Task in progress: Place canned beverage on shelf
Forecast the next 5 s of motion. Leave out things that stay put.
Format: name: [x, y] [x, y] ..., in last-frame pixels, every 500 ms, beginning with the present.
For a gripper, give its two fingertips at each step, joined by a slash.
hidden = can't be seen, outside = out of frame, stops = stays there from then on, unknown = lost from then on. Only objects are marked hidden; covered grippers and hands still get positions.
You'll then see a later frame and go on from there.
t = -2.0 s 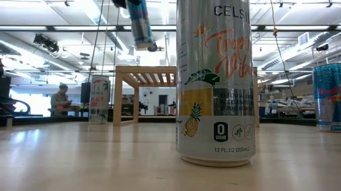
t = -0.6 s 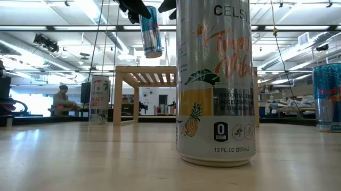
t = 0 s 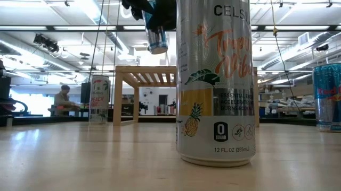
blue and silver Red Bull can: [155, 27] [155, 27] [155, 27] [156, 27] [159, 28] [169, 33] [176, 33] hidden hidden hidden hidden
left gripper: [155, 13]/[150, 18] [155, 13]/[150, 18] [155, 13]/[150, 17] [157, 13]/[152, 17] [160, 13]/[154, 18] [166, 12]/[160, 19] [167, 8]/[162, 17] [161, 5]/[156, 14] [156, 1]/[150, 11] stops
right gripper: [148, 28]/[155, 30] [148, 28]/[155, 28] [149, 28]/[155, 28] [150, 27]/[156, 28] [153, 30]/[159, 30] [164, 34]/[169, 33] [173, 35]/[177, 33] outside outside outside outside

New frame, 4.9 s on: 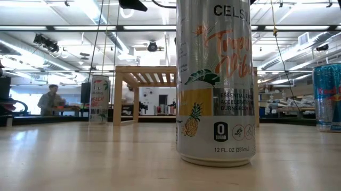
left gripper: [153, 0]/[148, 10] [153, 0]/[148, 10] [153, 0]/[148, 10] [153, 0]/[148, 10] [153, 0]/[148, 10] [153, 0]/[148, 10] [153, 0]/[147, 10] [153, 0]/[147, 11] [152, 0]/[147, 11] [142, 5]/[140, 18] [135, 4]/[136, 20]

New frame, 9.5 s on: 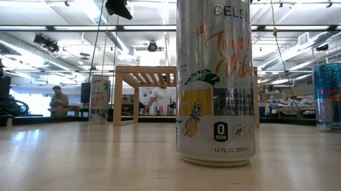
silver Diet Coke can: hidden hidden hidden hidden [180, 60] [177, 44] [176, 44] [173, 49] stops
right gripper: outside outside outside outside [176, 37]/[191, 41] [171, 22]/[186, 26] [171, 27]/[185, 29] [167, 32]/[182, 34] [166, 33]/[181, 34] [166, 27]/[178, 30] [167, 19]/[174, 25]

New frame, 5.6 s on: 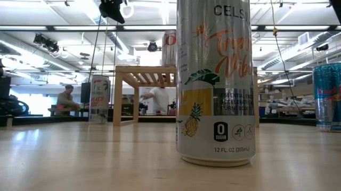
left gripper: [127, 5]/[124, 23] [127, 5]/[122, 24] [127, 5]/[121, 24] [127, 5]/[121, 24] [127, 6]/[123, 25] [130, 9]/[130, 28] [147, 21]/[147, 37] [164, 33]/[163, 46] [173, 42]/[172, 52] [172, 44]/[170, 54] [176, 42]/[174, 52]
right gripper: outside [180, 29]/[188, 31] [179, 33]/[187, 35] [178, 39]/[186, 40] [178, 37]/[186, 39] [180, 28]/[188, 29] outside outside outside outside outside

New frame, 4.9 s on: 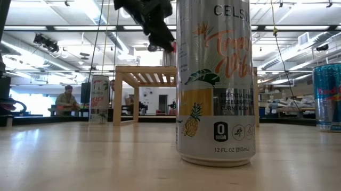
left gripper: [175, 41]/[173, 51] [181, 44]/[178, 54] [184, 49]/[181, 57] [178, 48]/[174, 56] [160, 29]/[157, 39] [149, 18]/[146, 27] [153, 11]/[148, 23] [157, 5]/[152, 18] [159, 10]/[154, 20] [163, 28]/[159, 34] [169, 34]/[166, 40]

